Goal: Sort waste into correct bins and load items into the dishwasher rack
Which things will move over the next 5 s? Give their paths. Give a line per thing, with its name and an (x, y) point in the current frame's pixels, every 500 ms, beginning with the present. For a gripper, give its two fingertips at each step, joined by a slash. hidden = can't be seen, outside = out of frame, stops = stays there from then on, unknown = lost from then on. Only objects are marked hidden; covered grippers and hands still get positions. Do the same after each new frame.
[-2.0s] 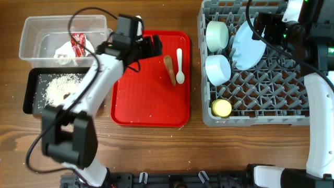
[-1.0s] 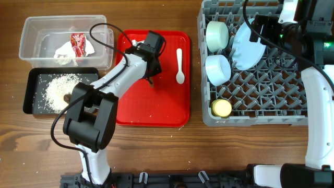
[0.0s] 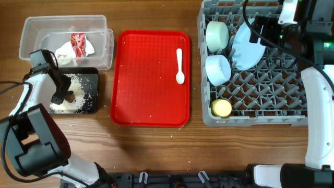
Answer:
brown carrot: (62, 86) (72, 84) stops
white plastic spoon: (180, 67) (180, 67) (180, 67) (180, 67) (180, 67) hidden hidden hidden (258, 83) stops
robot's left gripper: (59, 98)/(64, 88) (67, 80)/(79, 67) (80, 79)/(100, 62) stops
robot's right gripper: (251, 26)/(283, 29) (180, 43)/(202, 40) (169, 65)/(180, 63) (176, 65)/(184, 63) (179, 67)/(179, 67) (233, 39)/(234, 39) (261, 77)/(265, 87) (249, 68)/(274, 85) (246, 87)/(274, 100) (250, 58)/(282, 60) (236, 95)/(265, 92)

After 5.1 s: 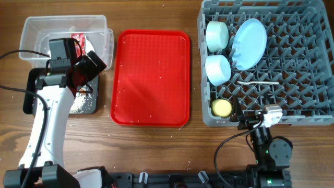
robot's left gripper: (80, 80)/(100, 62) (80, 80)/(100, 62) (80, 76)/(101, 59) (62, 75)/(88, 62) (78, 95)/(105, 92) (85, 101)/(111, 98) stops

